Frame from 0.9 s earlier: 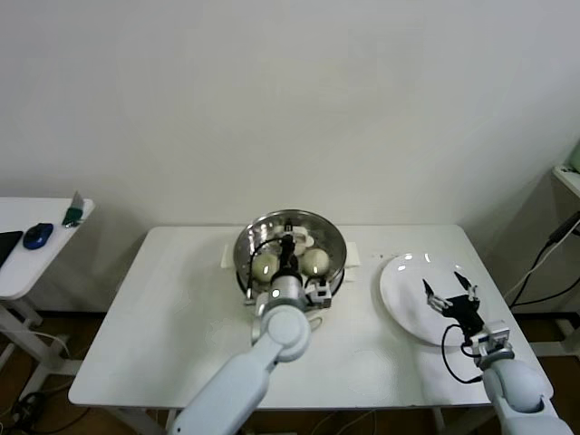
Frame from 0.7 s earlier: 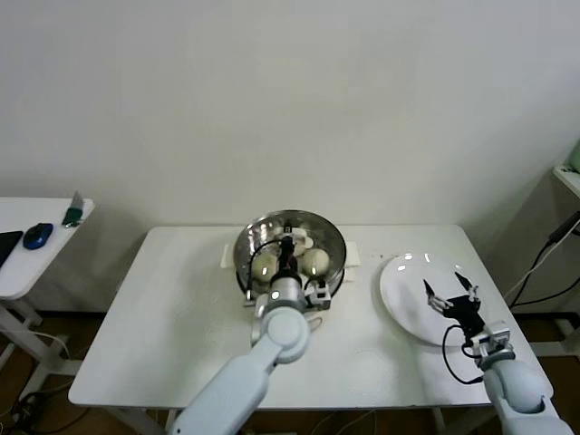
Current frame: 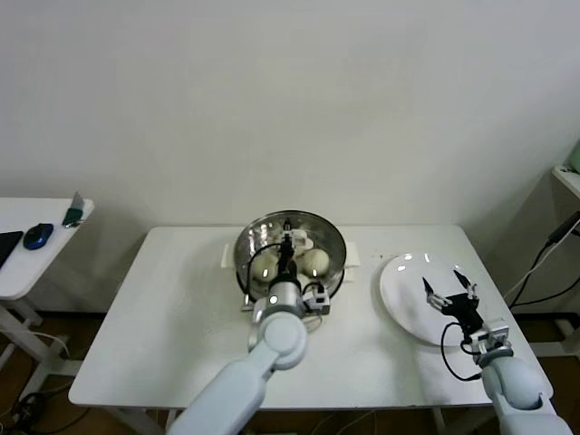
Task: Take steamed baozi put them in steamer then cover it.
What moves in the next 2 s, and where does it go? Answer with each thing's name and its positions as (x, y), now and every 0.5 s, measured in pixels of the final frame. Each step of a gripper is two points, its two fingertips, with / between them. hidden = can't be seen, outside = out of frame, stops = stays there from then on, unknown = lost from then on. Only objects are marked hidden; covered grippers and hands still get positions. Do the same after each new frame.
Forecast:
robot's left gripper: (289, 220)/(289, 231) (279, 216)/(283, 242) (227, 213)/(244, 239) (141, 258)/(180, 270) (123, 270)/(166, 271)
robot's right gripper: (456, 270)/(424, 276) (453, 269)/(422, 275) (451, 268)/(420, 274) (443, 266)/(412, 274) (440, 262)/(408, 270)

